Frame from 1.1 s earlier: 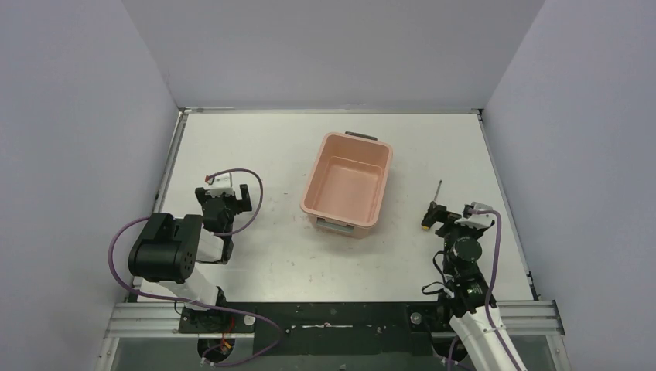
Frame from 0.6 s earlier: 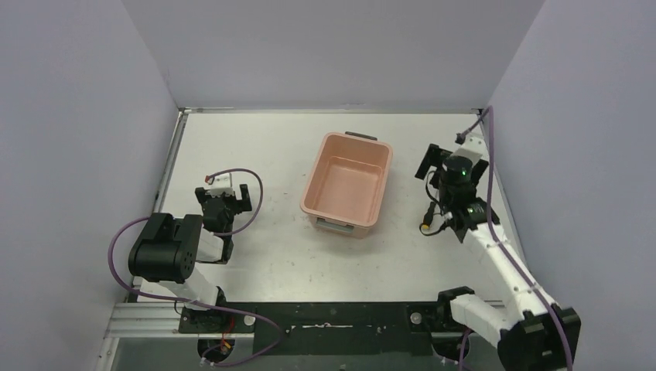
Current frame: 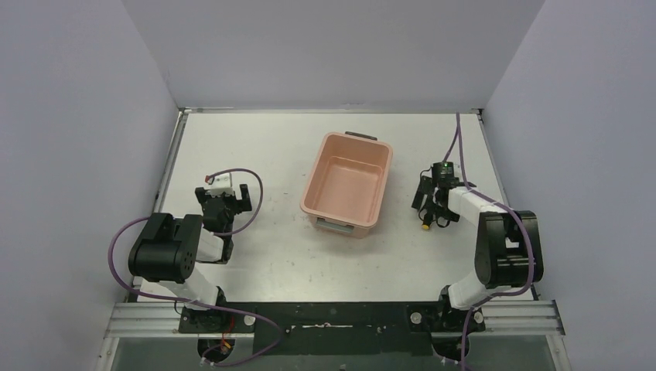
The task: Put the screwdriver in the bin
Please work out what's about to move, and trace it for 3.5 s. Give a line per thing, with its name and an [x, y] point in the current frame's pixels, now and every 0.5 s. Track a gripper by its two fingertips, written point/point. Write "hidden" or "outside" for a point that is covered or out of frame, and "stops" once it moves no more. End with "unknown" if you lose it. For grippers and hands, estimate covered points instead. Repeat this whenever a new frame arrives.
black and yellow screwdriver: [432, 206] [437, 194] [417, 151] [355, 171] [349, 192] [348, 199] stops
right gripper: [415, 207]/[453, 219] [428, 198]/[443, 202] [411, 161]/[419, 164] [350, 181]/[360, 181] [345, 201]/[354, 201] [333, 202]/[368, 202] [352, 170]/[403, 173] [418, 191]/[467, 204]

